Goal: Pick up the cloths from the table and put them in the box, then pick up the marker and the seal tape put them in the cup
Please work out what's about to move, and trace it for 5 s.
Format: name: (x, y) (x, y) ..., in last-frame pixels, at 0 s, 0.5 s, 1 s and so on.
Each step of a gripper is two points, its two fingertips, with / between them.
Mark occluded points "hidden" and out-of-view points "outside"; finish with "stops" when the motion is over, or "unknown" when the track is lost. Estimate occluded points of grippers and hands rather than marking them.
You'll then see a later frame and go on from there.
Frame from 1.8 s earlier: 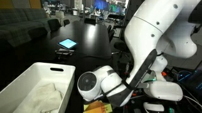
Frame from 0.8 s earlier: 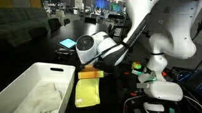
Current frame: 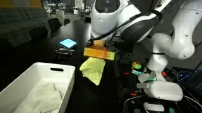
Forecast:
yellow cloth: (93, 70) (93, 64) (90, 74) (87, 83) (86, 88) stops
gripper: (97, 52)/(95, 52) (97, 45)/(95, 44) (94, 51)/(91, 51) (90, 63)/(84, 63) (89, 67)/(74, 70) (81, 84)/(66, 93) (81, 93)/(71, 105) (85, 88)/(78, 100) (85, 85)/(81, 97) (85, 87)/(81, 99) (86, 87)/(82, 99)

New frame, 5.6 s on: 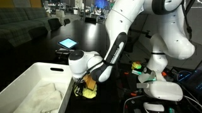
yellow cloth: (86, 88) (86, 88) (84, 88) (84, 83) (86, 76) (89, 83) (94, 105) (94, 112) (88, 110) (86, 110) (83, 110)
gripper: (84, 87)/(81, 94) (83, 90)/(82, 91) (81, 87)/(80, 89) (84, 75)/(84, 76) (87, 64)/(86, 64) (88, 72)/(89, 73) (93, 96)/(94, 98) outside (87, 106)/(87, 106) (87, 101)/(88, 103) (90, 88)/(90, 96)

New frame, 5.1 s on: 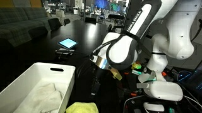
gripper: (92, 87)/(91, 97) (101, 98)/(98, 110) (98, 101)/outside (91, 108)/outside outside outside (84, 112)/outside outside outside outside (84, 112)/outside

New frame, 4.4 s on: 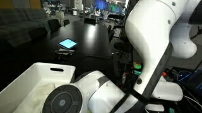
yellow cloth: (83, 110) (83, 110) (83, 110) hidden hidden hidden hidden hidden hidden hidden (86, 108)
gripper: outside (83, 112)/outside (85, 112)/outside outside outside outside (81, 112)/outside (81, 112)/outside outside outside (88, 100)/(87, 102)

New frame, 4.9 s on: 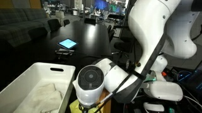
yellow cloth: (86, 111) (86, 100) (87, 96) (87, 92) (88, 90) stops
gripper: (87, 105)/(86, 107) (89, 86)/(89, 87) (92, 76)/(92, 76) (94, 74)/(93, 75) (96, 75)/(95, 76) (99, 75)/(93, 76) (99, 74)/(89, 76) (95, 80)/(83, 87) (88, 85)/(76, 96) (81, 89)/(73, 103) (84, 94)/(79, 109)

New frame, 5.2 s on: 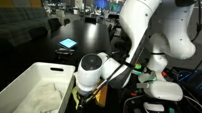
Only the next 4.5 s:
gripper: (85, 94)/(81, 108) (85, 93)/(81, 107) (83, 94)/(79, 107) (82, 96)/(79, 108) (82, 97)/(79, 106) (82, 91)/(80, 99) (82, 95)/(81, 97) (85, 96)/(83, 105) (85, 95)/(83, 104) (84, 97)/(83, 99)

